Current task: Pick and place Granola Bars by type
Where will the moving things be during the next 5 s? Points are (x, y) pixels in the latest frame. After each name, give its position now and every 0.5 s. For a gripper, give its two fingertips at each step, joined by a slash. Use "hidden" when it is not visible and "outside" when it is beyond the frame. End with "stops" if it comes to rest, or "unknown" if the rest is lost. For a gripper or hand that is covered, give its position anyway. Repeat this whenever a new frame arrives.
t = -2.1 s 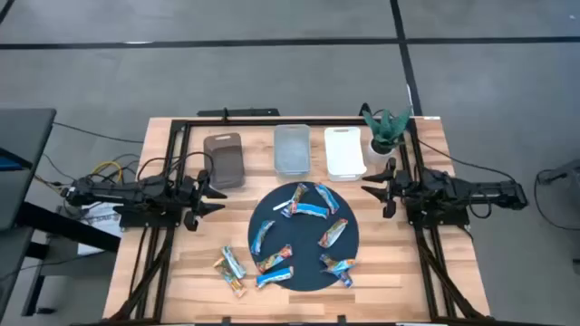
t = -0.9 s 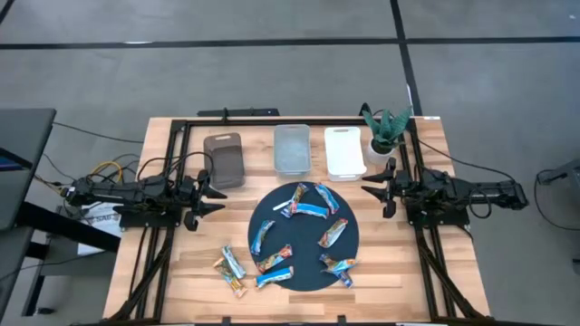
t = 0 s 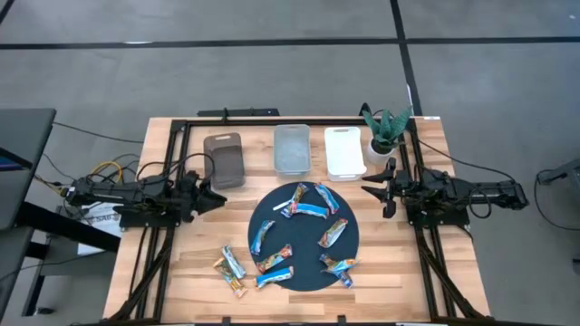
robot's left gripper: (228, 199)/(225, 203) (217, 181)/(213, 185) (242, 182)/(244, 189) (246, 187)/(250, 194) (245, 181)/(249, 187) (240, 193)/(243, 200) (256, 224)/(262, 228) (254, 230)/(260, 235) (260, 236)/(264, 239) (265, 210)/(266, 210) (227, 156)/(228, 156)
robot's right gripper: (361, 187)/(361, 179) (361, 187)/(361, 179) (361, 186)/(361, 179) (367, 168)/(365, 168) (369, 168)/(369, 164) (357, 182)/(359, 176) (354, 191)/(356, 184) stops

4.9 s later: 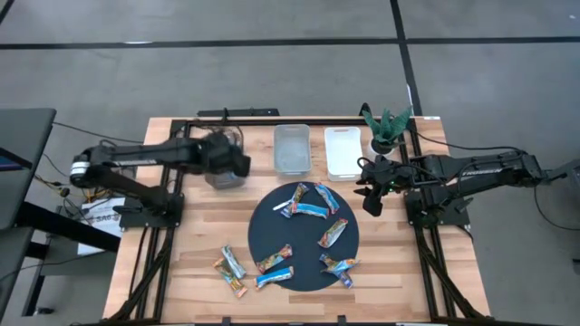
blue granola bar: hidden (222, 154) (227, 164) hidden (227, 165) stops
blue and brown granola bar: (295, 200) (295, 200) (295, 200) (295, 200) (295, 200) (295, 200) (295, 199) (284, 193) (253, 180) (228, 169) hidden
robot's left gripper: (230, 160)/(231, 160) (221, 151)/(224, 151) (258, 152)/(265, 157) (279, 203)/(283, 208) (282, 208)/(287, 214) (285, 205)/(289, 211) (287, 211)/(291, 217) (291, 213)/(291, 213) (276, 195)/(276, 195) (241, 163)/(241, 163) (223, 162)/(224, 163)

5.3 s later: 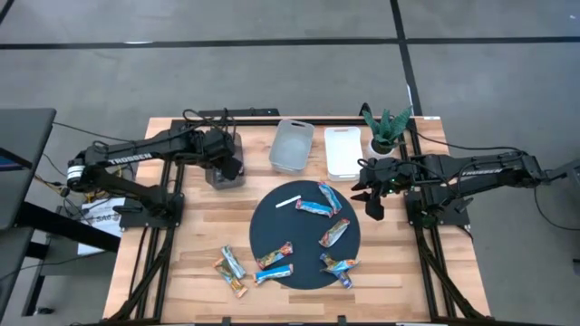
blue and brown granola bar: (336, 271) (336, 271) (336, 271) (336, 271) (336, 271) (336, 271) (335, 270) (324, 266) (301, 236) (288, 203) (286, 197)
robot's left gripper: (221, 159)/(228, 163) (259, 192)/(262, 200) (263, 206)/(264, 215) (264, 212)/(264, 222) (255, 211)/(256, 221) (250, 205)/(252, 215) (250, 205)/(252, 215) (250, 205)/(252, 215) (265, 202)/(267, 212) (277, 181)/(280, 189) (279, 181)/(280, 182)
robot's right gripper: (351, 198)/(351, 190) (351, 198)/(352, 191) (360, 228)/(358, 220) (356, 262)/(358, 255) (346, 275)/(350, 269) (343, 284)/(347, 278) (344, 283)/(347, 278) (337, 282)/(337, 282) (309, 239)/(309, 239) (296, 210)/(296, 210) (295, 206)/(295, 206)

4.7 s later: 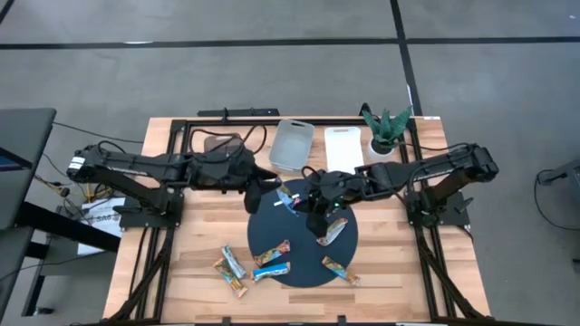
blue and brown granola bar: (286, 198) (285, 197) (259, 183) (232, 169) (230, 162) (264, 168) stops
robot's left gripper: (278, 176)/(281, 184) (280, 181)/(280, 181) (270, 162)/(270, 162) (244, 143)/(244, 143) (227, 140)/(229, 141) (219, 134)/(228, 140) (240, 145)/(248, 149) (254, 164)/(262, 168) (258, 169)/(266, 173) stops
robot's right gripper: (295, 207)/(295, 207) (294, 204)/(294, 204) (295, 199)/(296, 196) (313, 193)/(318, 180) (337, 181)/(341, 167) (341, 181)/(346, 167) (343, 179)/(349, 165) (344, 174)/(350, 161) (346, 173)/(352, 160) (346, 167)/(353, 154) (343, 164)/(350, 151)

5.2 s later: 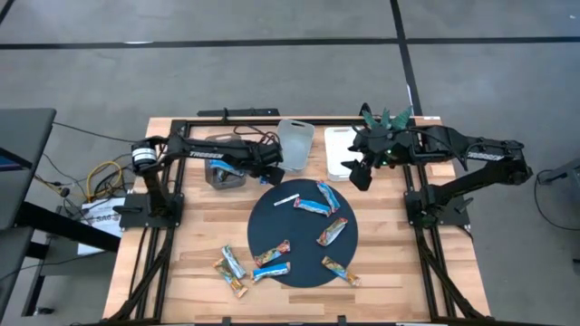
blue and brown granola bar: (264, 168) (260, 167) (252, 164) (225, 155) (225, 158) (224, 160) (224, 161) hidden hidden hidden hidden
robot's left gripper: (260, 172)/(268, 176) (259, 176)/(265, 179) (255, 164)/(257, 165) (230, 144)/(232, 144) (220, 153)/(223, 154) (216, 154)/(225, 157) (227, 154)/(235, 158) (242, 164)/(248, 171) (246, 174)/(250, 183) (246, 177)/(250, 187) (245, 179)/(248, 188)
robot's right gripper: (342, 163)/(348, 150) (341, 161)/(348, 147) (341, 160)/(347, 146) (340, 159)/(346, 146) (340, 159)/(346, 145) (340, 159)/(346, 145) (341, 160)/(347, 146) (358, 179)/(362, 165) (356, 219)/(355, 204) (344, 232)/(340, 218) (339, 234)/(335, 223)

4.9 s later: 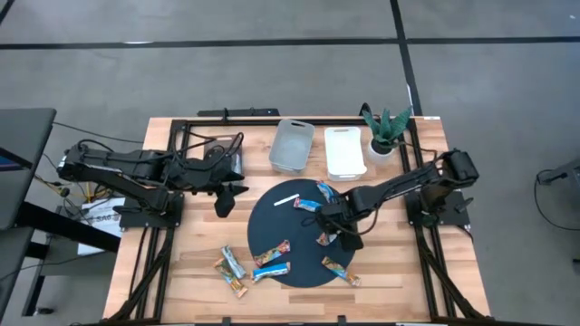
red-ended granola bar: (332, 232) (329, 209) (325, 170) hidden (347, 162) hidden hidden (347, 164) stops
blue red-ended granola bar: (328, 197) (328, 197) (328, 197) (328, 197) (328, 197) (328, 197) (328, 197) (327, 192) (325, 177) (334, 155) (352, 149)
robot's right gripper: (341, 236)/(337, 223) (334, 224)/(334, 222) (317, 179)/(318, 179) (350, 148)/(350, 148) (344, 151)/(350, 146) (334, 187)/(339, 177) (327, 196)/(333, 188) (326, 193)/(332, 187) (320, 186)/(321, 186) (339, 143)/(339, 143) (350, 142)/(354, 140)

